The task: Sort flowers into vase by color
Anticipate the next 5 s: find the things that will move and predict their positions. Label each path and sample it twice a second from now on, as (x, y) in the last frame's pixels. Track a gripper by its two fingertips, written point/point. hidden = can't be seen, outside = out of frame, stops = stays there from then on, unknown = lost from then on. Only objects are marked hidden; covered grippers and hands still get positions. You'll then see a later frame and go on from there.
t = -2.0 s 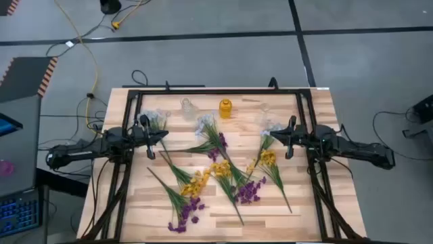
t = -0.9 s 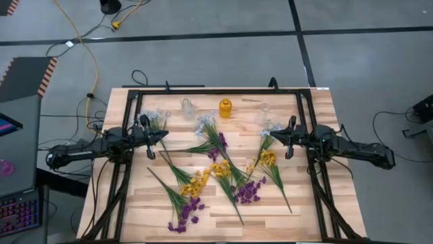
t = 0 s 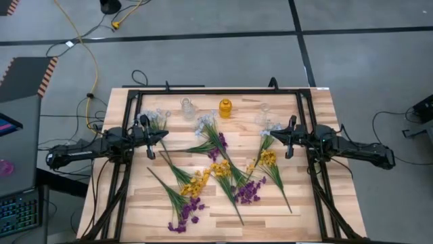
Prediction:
robot's right gripper: (270, 133)/(270, 132) (270, 133)/(270, 132) (271, 133)/(271, 130) (272, 133)/(271, 127) (275, 126)/(274, 121) (272, 124)/(274, 120) (265, 128)/(271, 127) (265, 137)/(275, 138) (263, 143)/(273, 144) (261, 146)/(271, 147) (262, 147)/(269, 147)

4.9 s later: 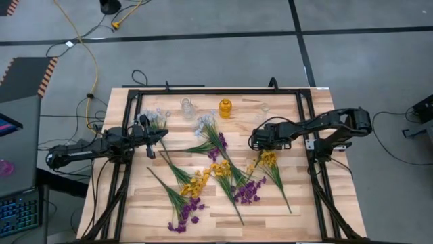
white flower bunch: (266, 141) (265, 142) (256, 134) (248, 119) (241, 109) (247, 100) (267, 85) (271, 76) (264, 78) (259, 80) (260, 80)
purple flower bunch: (244, 184) (248, 187) (250, 189) stops
robot's right gripper: (261, 146)/(269, 147) (262, 147)/(265, 147) (254, 142)/(255, 142) (244, 130)/(246, 129) (237, 121)/(238, 120) (242, 112)/(242, 110) (259, 93)/(260, 91) (265, 82)/(267, 81) (258, 86)/(260, 84) stops

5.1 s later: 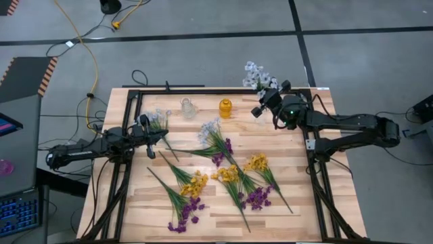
white flower bunch: (260, 80) (262, 86) stops
robot's left gripper: (168, 132)/(168, 132) (168, 132)/(168, 132) (168, 132)/(168, 132) (167, 127)/(168, 130) (167, 126)/(168, 131) (167, 126)/(168, 131) (166, 125)/(168, 131) (168, 123)/(170, 132) (186, 131)/(187, 140) (197, 141)/(197, 150) (202, 148)/(202, 156)
robot's right gripper: (256, 87)/(259, 85) (258, 89)/(265, 84) (260, 92)/(269, 86) (259, 95)/(269, 89) (262, 101)/(271, 94) (264, 105)/(273, 97) (262, 113)/(270, 103) (260, 120)/(266, 110) (258, 123)/(264, 113) stops

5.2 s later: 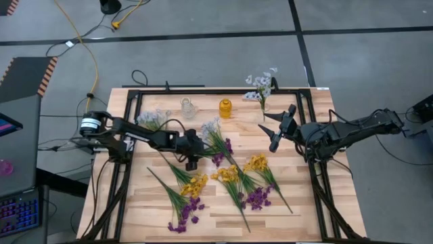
purple flower bunch: (213, 152) (213, 152) (211, 151) (207, 147) (199, 140) (196, 128) (198, 117) (201, 107) (204, 103) (208, 108) (212, 130)
white flower bunch: (215, 139) (215, 139) (214, 138) (213, 137) (210, 134) (207, 125) (206, 122) (206, 128) (210, 133) (217, 144) (219, 145)
purple flower bunch: (252, 190) (252, 190) (252, 190) (250, 188) (245, 184) (237, 175) (231, 167) stops
yellow flower bunch: (265, 172) (265, 172) (265, 172) (265, 172) (265, 172) (260, 170) (256, 168) stops
yellow flower bunch: (231, 186) (231, 186) (231, 186) (230, 185) (227, 186) (223, 182) (220, 178) stops
robot's left gripper: (202, 148)/(203, 156) (202, 151)/(203, 157) (201, 154)/(201, 154) (197, 150)/(197, 151) (190, 144)/(190, 144) (185, 120)/(184, 120) (188, 110)/(188, 110) (187, 102)/(187, 103) (190, 102)/(190, 103) (198, 109)/(198, 109) (201, 136)/(201, 136)

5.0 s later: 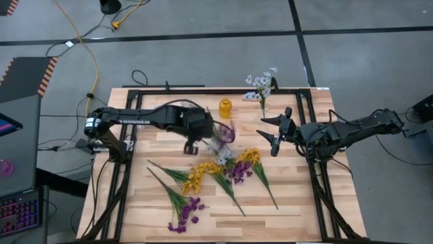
purple flower bunch: (212, 130) (212, 103) (223, 89) (228, 71) (220, 59) (219, 62) (222, 66) (225, 68) (228, 67) (228, 73) (228, 79)
robot's left gripper: (201, 136)/(201, 136) (200, 105)/(200, 105) (211, 99)/(211, 99) (216, 76)/(216, 76) (219, 74)/(219, 74) (220, 78)/(220, 78) (227, 79)/(227, 79) (228, 81)/(228, 81) (230, 83)/(230, 83) (232, 85)/(233, 88) (231, 82)/(232, 88)
robot's right gripper: (257, 131)/(261, 120) (250, 141)/(253, 130) (248, 143)/(251, 132) (250, 140)/(253, 129) stops

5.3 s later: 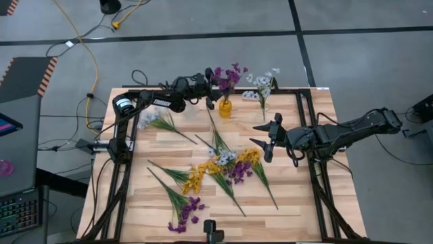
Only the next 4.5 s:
purple flower bunch: (228, 83) (227, 85) (226, 88) (224, 91) (223, 91) (222, 93) (225, 97) (227, 99) stops
robot's left gripper: (229, 81)/(229, 89) (222, 81)/(220, 89) (212, 77)/(209, 86) (202, 73)/(197, 81) (189, 74)/(184, 85) (182, 86)/(178, 96) (178, 103)/(180, 114) (177, 121)/(179, 131) (179, 125)/(180, 135) (179, 125)/(180, 135)
robot's right gripper: (250, 139)/(253, 128) (250, 139)/(253, 128) (250, 139)/(253, 128) (250, 141)/(253, 130) (252, 144)/(255, 135) (254, 148)/(259, 140) (251, 154)/(256, 146) (251, 167)/(256, 160) (255, 178)/(261, 172) (257, 179)/(263, 173)

